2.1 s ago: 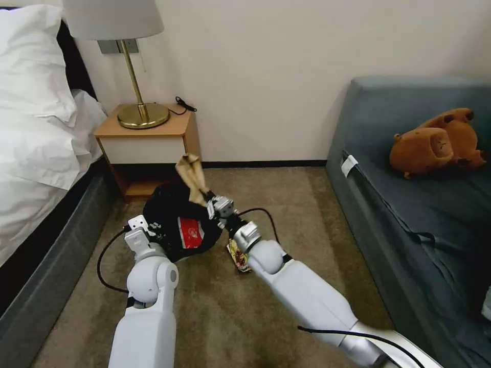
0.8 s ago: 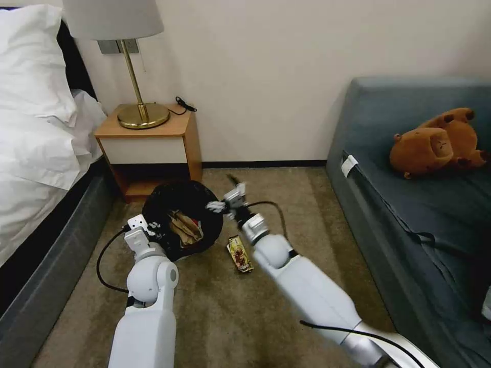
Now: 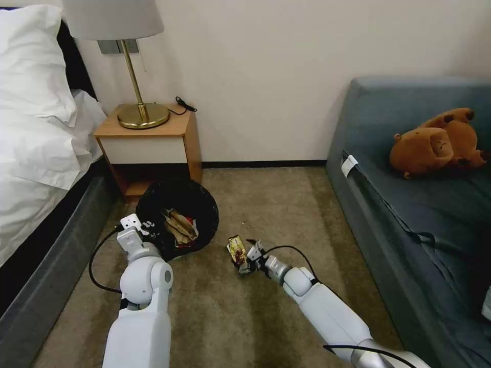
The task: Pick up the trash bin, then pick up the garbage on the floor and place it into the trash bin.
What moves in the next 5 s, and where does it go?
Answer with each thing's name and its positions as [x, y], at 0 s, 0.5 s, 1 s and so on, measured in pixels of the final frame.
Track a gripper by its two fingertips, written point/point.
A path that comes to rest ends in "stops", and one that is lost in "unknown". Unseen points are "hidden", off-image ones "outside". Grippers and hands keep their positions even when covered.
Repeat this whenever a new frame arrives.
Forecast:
yellow snack wrapper: [239, 254] [239, 254] [239, 254] [239, 254] [240, 252] [241, 250] [252, 189] [211, 174] [182, 197] [180, 209] [182, 210]
robot's right gripper: [248, 239]/[233, 259] [248, 255]/[239, 279] [253, 253]/[242, 275] [250, 257]/[239, 276] [250, 263]/[246, 269] [250, 264]/[249, 264] [255, 206]/[255, 206] [217, 200]/[217, 200] [191, 213]/[191, 213] [199, 230]/[199, 230] [195, 218]/[192, 223]

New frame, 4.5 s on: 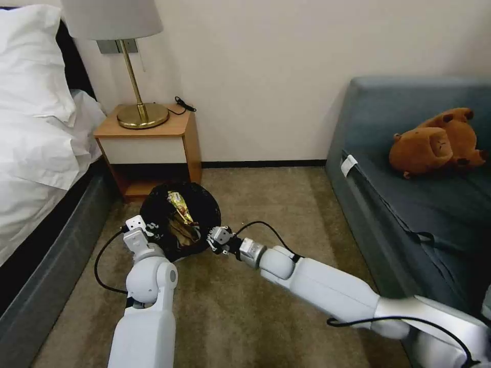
white trash bin with black liner: [180, 221] [180, 222] [180, 222] [178, 222] [177, 224] [177, 225] [175, 224] [173, 226] stops
yellow snack wrapper: [180, 209] [182, 210] [184, 215] [188, 225] [190, 227] [191, 226] hidden hidden hidden hidden hidden
robot's left gripper: [144, 223]/[145, 223] [145, 223]/[146, 223] [145, 224]/[146, 224] [146, 224]/[147, 224] [144, 225]/[145, 225] [145, 237]/[145, 237] [147, 235]/[151, 230] [131, 215]/[154, 203] [157, 201]/[188, 203] [164, 204]/[193, 206] [163, 203]/[192, 206]
robot's right gripper: [199, 230]/[199, 230] [195, 218]/[192, 223] [201, 196]/[187, 216] [219, 188]/[198, 211] [275, 147]/[246, 160] [308, 176]/[278, 182] [318, 183]/[288, 189] [322, 179]/[292, 186] [341, 197]/[311, 194] [342, 204]/[313, 204] [342, 204]/[312, 203]

